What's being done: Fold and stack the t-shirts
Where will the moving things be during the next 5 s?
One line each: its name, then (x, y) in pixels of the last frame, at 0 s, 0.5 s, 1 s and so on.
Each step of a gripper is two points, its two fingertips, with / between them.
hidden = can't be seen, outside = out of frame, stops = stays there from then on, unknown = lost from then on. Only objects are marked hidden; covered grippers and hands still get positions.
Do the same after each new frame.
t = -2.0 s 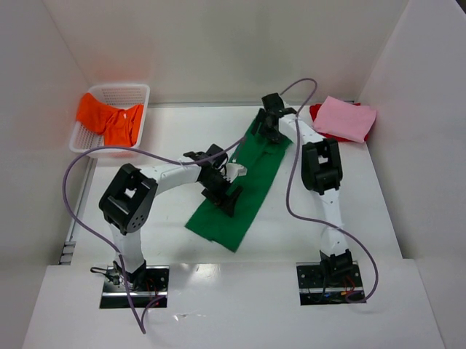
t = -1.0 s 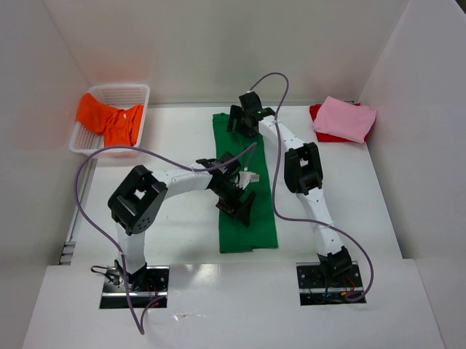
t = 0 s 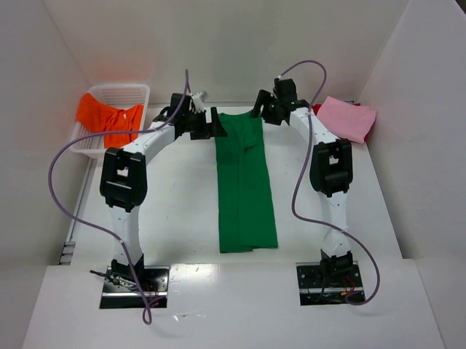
left gripper: (227, 135)/(209, 138) (228, 133)/(210, 135) (229, 130)/(212, 133) (228, 133)/(213, 137) (228, 135)/(215, 139) (225, 137)/(215, 142) (228, 137)/(215, 142) (229, 138)/(216, 142) (229, 135)/(217, 140) (232, 125)/(220, 131) (232, 122)/(221, 130)
right gripper: (250, 117)/(266, 122) (248, 123)/(262, 127) (246, 129)/(258, 133) (245, 130)/(255, 133) (241, 129)/(250, 132) (225, 133)/(235, 136) (242, 130)/(252, 133) (251, 131)/(261, 135) (253, 132)/(258, 134) (242, 129)/(248, 130) (228, 132)/(234, 133)

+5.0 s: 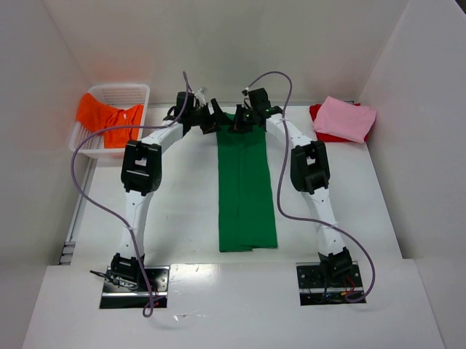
left gripper: (232, 122)/(221, 130) (229, 124)/(220, 131) (225, 125)/(219, 131) (223, 129)/(220, 132) (219, 130)/(216, 132) (218, 129)/(215, 132) (219, 129)/(216, 132) (219, 124)/(216, 126) (216, 120)/(214, 121) (209, 122)/(206, 124) (197, 79)/(181, 86)
right gripper: (228, 132)/(234, 133) (224, 134)/(230, 136) (221, 136)/(227, 138) (223, 133)/(234, 137) (239, 128)/(247, 132) (235, 139)/(242, 141) (229, 150)/(235, 151) (231, 145)/(238, 147) (245, 136)/(251, 138) (249, 133)/(258, 136) (259, 127)/(275, 132)

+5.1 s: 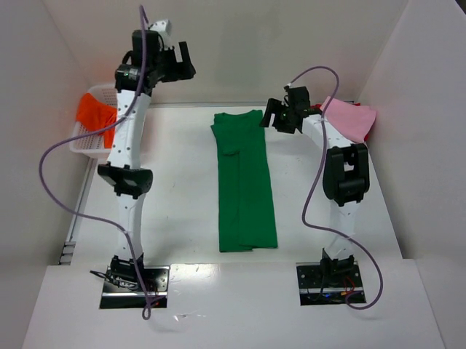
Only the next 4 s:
left gripper: (196, 73)/(177, 80) (208, 147)/(185, 151) (212, 185)/(189, 187) (224, 213)/(205, 212) (226, 231)/(208, 229) (227, 240)/(208, 239) (228, 242)/(210, 241) (229, 244)/(213, 244) (229, 245)/(217, 247)
right gripper: (261, 126)/(277, 131) (264, 151)/(285, 156) (267, 190)/(288, 198) (262, 217)/(282, 228) (265, 232)/(283, 242) (269, 239)/(283, 247) (271, 241)/(280, 245) (273, 241)/(278, 243) (273, 241)/(277, 243)

